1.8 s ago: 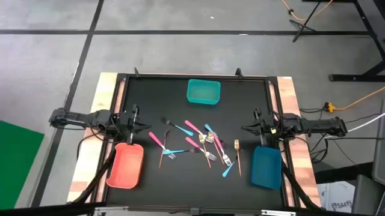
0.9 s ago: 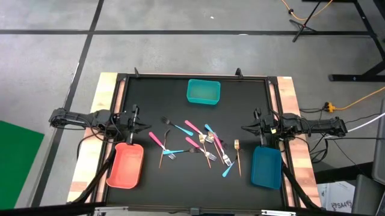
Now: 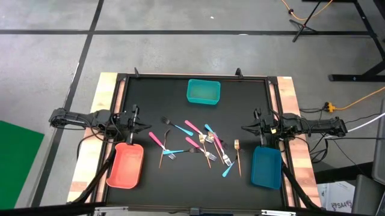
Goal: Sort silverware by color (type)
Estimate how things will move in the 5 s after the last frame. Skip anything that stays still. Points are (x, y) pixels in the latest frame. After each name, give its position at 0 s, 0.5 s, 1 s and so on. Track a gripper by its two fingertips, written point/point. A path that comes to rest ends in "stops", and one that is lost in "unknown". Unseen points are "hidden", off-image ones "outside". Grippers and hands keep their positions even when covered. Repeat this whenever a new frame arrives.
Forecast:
right gripper: (242, 127)/(242, 128) (242, 123)/(242, 124) (238, 118)/(239, 123) (231, 115)/(232, 122) (218, 115)/(216, 122) (211, 117)/(207, 123) (211, 122)/(206, 126) (212, 125)/(206, 129) (212, 126)/(206, 131) stops

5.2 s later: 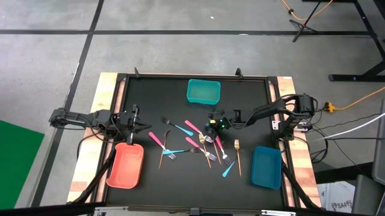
blue-handled fork: (216, 135) (217, 134) (215, 133) (210, 118) (205, 100) (205, 93) stops
right gripper: (212, 129)/(208, 133) (211, 129)/(209, 131) (210, 128)/(208, 130) (204, 114)/(203, 115) (200, 96)/(199, 98) (200, 89)/(198, 91) (199, 89)/(198, 91) (199, 89)/(198, 91) stops

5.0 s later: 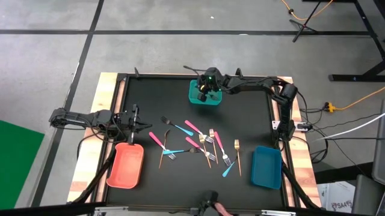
right gripper: (202, 88)/(197, 94) (202, 88)/(198, 94) (203, 88)/(199, 94) (203, 92)/(200, 99) (196, 122)/(194, 129) (190, 137)/(189, 144) (187, 145)/(187, 152) (186, 147)/(186, 154) (184, 148)/(185, 155) (183, 148)/(184, 154) (183, 148)/(184, 150)

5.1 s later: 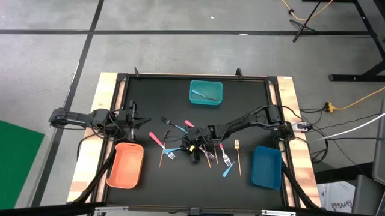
blue-handled fork: (180, 149) (181, 148) (183, 111) (195, 94) (203, 88) (207, 90) (208, 93) stops
left gripper: (151, 119)/(151, 120) (151, 119)/(151, 120) (151, 119)/(151, 120) (151, 119)/(151, 120) (151, 119)/(151, 120) (151, 119)/(151, 120) (151, 119)/(151, 120) (150, 118)/(150, 119) (148, 114)/(148, 116) (153, 112)/(153, 117) (161, 118)/(160, 124)
right gripper: (183, 148)/(183, 149) (185, 146)/(185, 148) (186, 110)/(186, 112) (199, 94)/(198, 96) (206, 89)/(205, 90) (210, 91)/(209, 93) (212, 91)/(209, 95) (212, 90)/(208, 96) (211, 88)/(208, 94) (208, 86)/(206, 93) (206, 91)/(205, 99)

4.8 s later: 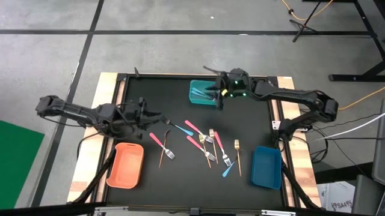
pink-handled fork: (162, 146) (162, 146) (162, 146) (162, 146) (162, 146) (162, 146) (161, 146) (161, 145) (159, 150) (157, 156) (154, 163)
left gripper: (161, 113)/(161, 120) (161, 124)/(159, 130) (161, 134)/(157, 141) (161, 141)/(156, 148) (161, 142)/(155, 149) (160, 142)/(155, 149) (160, 143)/(156, 147) (159, 143)/(157, 145) (157, 148)/(157, 150) (155, 155)/(155, 157) (153, 162)/(154, 164)
right gripper: (206, 88)/(204, 95) (207, 97)/(206, 104) (208, 106)/(207, 112) (208, 111)/(208, 118) stops

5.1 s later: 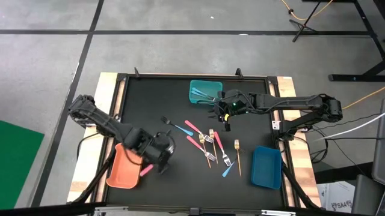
pink-handled fork: (154, 164) hidden hidden hidden hidden (129, 166) stops
left gripper: (153, 163)/(154, 165) (130, 167)/(132, 169) (129, 167)/(130, 169) (128, 167)/(129, 169) (126, 166)/(131, 170) (125, 165)/(131, 170) (129, 162)/(134, 167) (153, 147)/(150, 154) (166, 136)/(161, 142) (167, 139)/(161, 144) (167, 140)/(161, 145)

